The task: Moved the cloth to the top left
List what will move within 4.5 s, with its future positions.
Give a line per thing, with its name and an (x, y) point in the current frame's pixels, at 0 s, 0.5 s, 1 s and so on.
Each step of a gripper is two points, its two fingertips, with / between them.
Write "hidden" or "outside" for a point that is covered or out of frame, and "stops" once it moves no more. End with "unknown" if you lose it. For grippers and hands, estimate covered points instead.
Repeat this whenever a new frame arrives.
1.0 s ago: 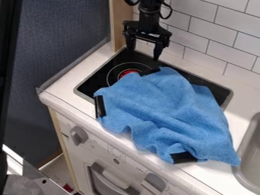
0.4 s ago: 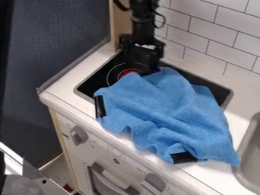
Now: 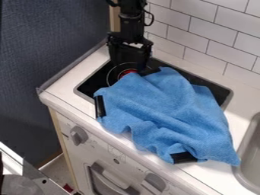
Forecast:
blue cloth: (167, 116) (167, 116) (167, 116) (166, 116) (166, 115) (157, 108) (142, 97) (136, 93) stops
black robot gripper: (114, 65)/(140, 72) (111, 81)/(134, 84) (111, 85)/(132, 88) (114, 86)/(126, 88) (116, 86)/(123, 88) (111, 71)/(116, 73) (100, 54)/(105, 56) (90, 48)/(101, 51) (84, 39)/(104, 44) (79, 31)/(107, 39)

